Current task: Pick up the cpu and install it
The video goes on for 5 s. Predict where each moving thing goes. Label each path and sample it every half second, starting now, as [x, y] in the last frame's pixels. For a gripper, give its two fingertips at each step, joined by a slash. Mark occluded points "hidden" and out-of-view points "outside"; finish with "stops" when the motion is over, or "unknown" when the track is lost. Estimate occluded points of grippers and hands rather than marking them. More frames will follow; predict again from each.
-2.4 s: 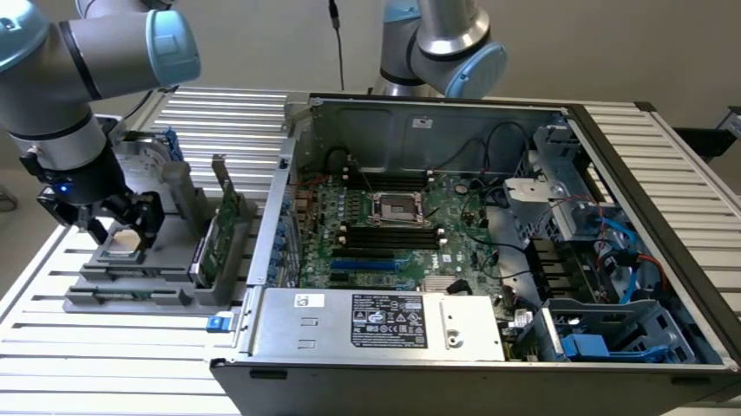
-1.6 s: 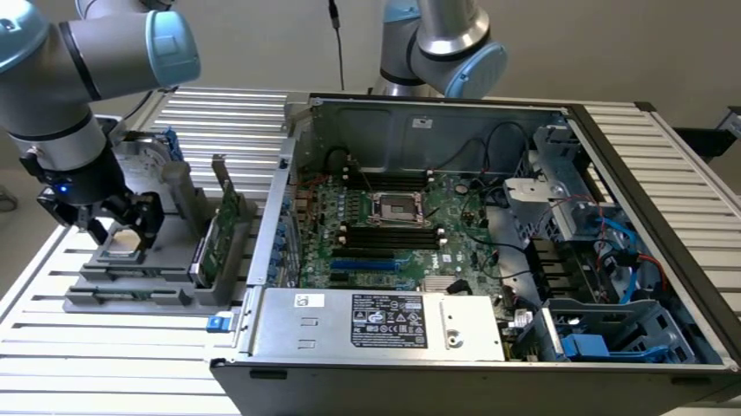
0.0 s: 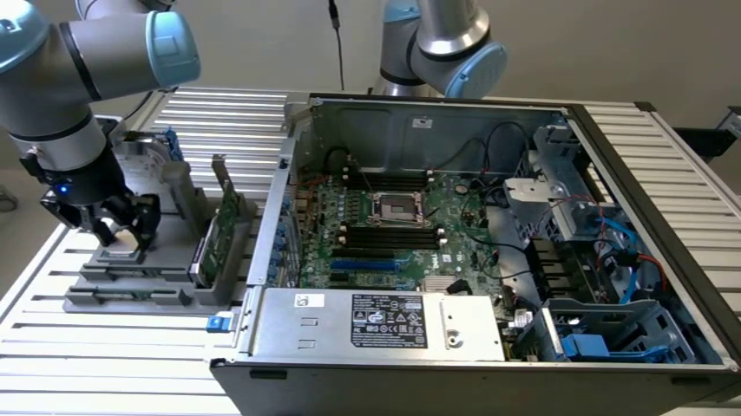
square silver CPU: [124, 244] [124, 244] [124, 244] [122, 242] [118, 237] [115, 229] [111, 220] [108, 210] [108, 199] [111, 187] [117, 174]
gripper: [144, 243]/[107, 241] [142, 244]/[110, 241] [142, 243]/[110, 241] [141, 242]/[109, 240] [139, 239]/[106, 237] [135, 233]/[102, 230] [130, 223]/[96, 220] [127, 212]/[92, 209] [128, 200]/[91, 198] [131, 188]/[93, 185] [133, 175]/[94, 172]

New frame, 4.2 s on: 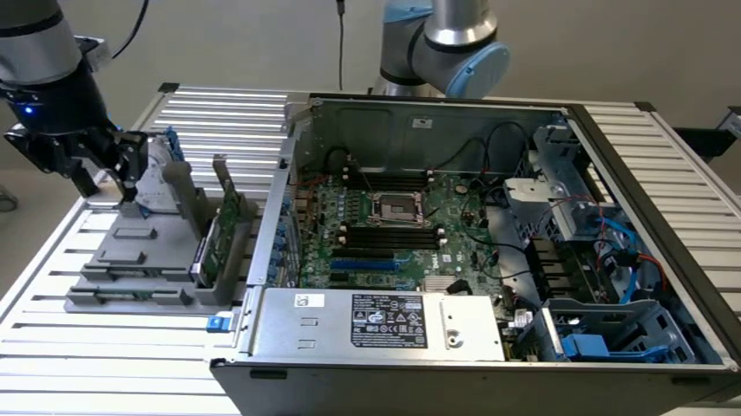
square silver CPU: [108, 194] [114, 182] [120, 169] [126, 156] [132, 144] [145, 135] [164, 130] [182, 125] [203, 122] [224, 122] [246, 122]
gripper: [129, 196]/[92, 193] [132, 183]/[93, 180] [134, 170]/[94, 166] [141, 156]/[100, 152] [155, 145]/[113, 141] [170, 134]/[126, 129] [187, 126]/[143, 121] [207, 125]/[163, 119] [228, 125]/[185, 120] [249, 125]/[206, 120] [270, 125]/[228, 120]

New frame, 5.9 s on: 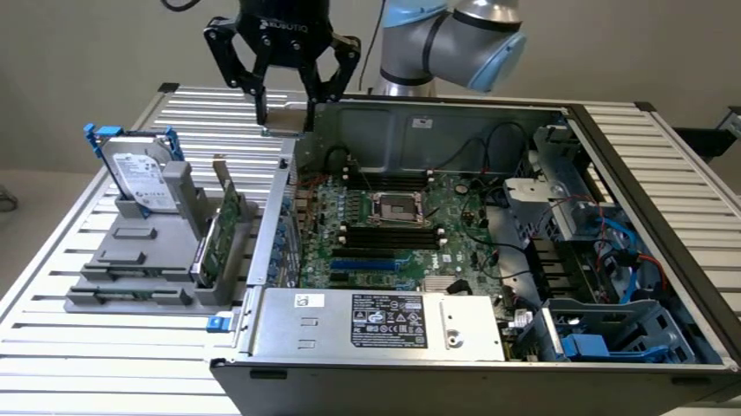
square silver CPU: [285, 121] [306, 122] [327, 124] [348, 125] [380, 129] [415, 135] [427, 136] [426, 137] [421, 138] [416, 141] [412, 143]
gripper: [308, 125]/[266, 119] [329, 124]/[287, 119] [349, 125]/[309, 120] [369, 128]/[329, 123] [393, 132]/[355, 127] [431, 137]/[395, 133] [444, 137]/[409, 133] [445, 138]/[411, 134] [437, 141]/[404, 137] [431, 143]/[398, 139] [428, 146]/[396, 142]

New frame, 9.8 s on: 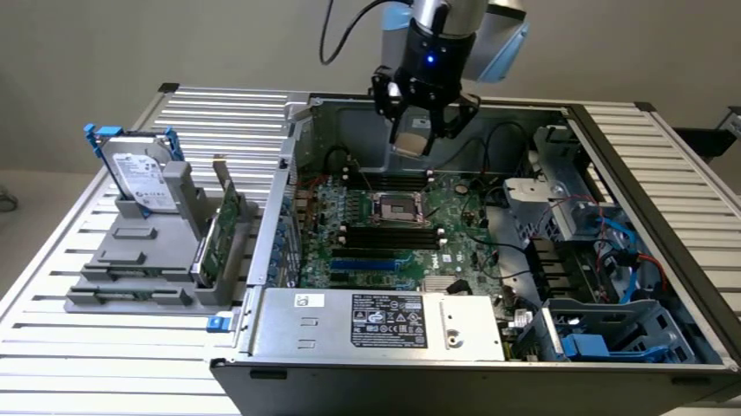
gripper: [425, 149]/[396, 139] [426, 150]/[397, 138] [426, 150]/[398, 137] [426, 150]/[400, 136] [427, 151]/[402, 135] [427, 151]/[404, 134] [427, 152]/[406, 134] [427, 152]/[408, 133] [427, 153]/[410, 133] stops

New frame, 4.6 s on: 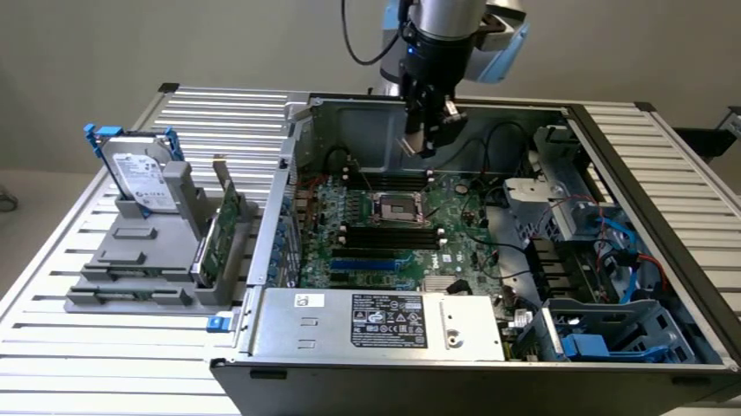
square silver CPU: [417, 144] [418, 144] [420, 144] [423, 144] [425, 144] [417, 145] [411, 149] [408, 156] [406, 162] [405, 169] [403, 175]
gripper: [427, 153]/[413, 132] [427, 153]/[416, 132] [427, 154]/[418, 132] [427, 154]/[421, 133] [425, 154]/[421, 133] [417, 155]/[414, 133] [409, 158]/[406, 137] [406, 166]/[403, 144] [405, 174]/[402, 152] [404, 180]/[401, 157] [403, 186]/[401, 164]

